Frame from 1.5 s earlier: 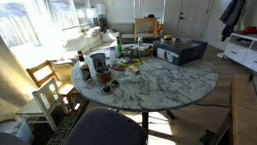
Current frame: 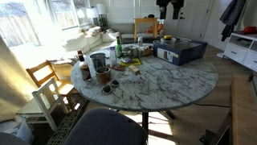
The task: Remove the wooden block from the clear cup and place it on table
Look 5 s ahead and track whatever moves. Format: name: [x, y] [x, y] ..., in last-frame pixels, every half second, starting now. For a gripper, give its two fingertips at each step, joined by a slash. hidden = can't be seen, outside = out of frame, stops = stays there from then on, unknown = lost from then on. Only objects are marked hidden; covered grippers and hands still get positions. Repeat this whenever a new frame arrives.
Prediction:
wooden block: [134, 70] [134, 70] [134, 70] [134, 70] [134, 70] [134, 70] [134, 70] [133, 70] [139, 64] [147, 57] [157, 51]
gripper: [175, 20]/[164, 20] [163, 41]/[151, 43] [162, 41]/[149, 43] [158, 46]/[145, 49] [151, 57]/[138, 60] [144, 63]/[131, 66] [141, 67]/[128, 69] [136, 72]/[130, 73] [136, 71]/[131, 72] [145, 60]/[139, 61] [161, 52]/[155, 52]

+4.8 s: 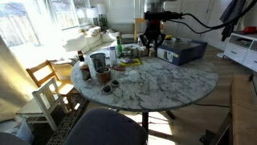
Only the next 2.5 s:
wooden block: [152, 52] [162, 52] [162, 61] [160, 64] [159, 65] [158, 67]
gripper: [154, 54]/[149, 54] [166, 53]/[160, 53] [165, 63]/[160, 63] [162, 66]/[157, 66] [161, 65]/[152, 66] [164, 53]/[149, 57]

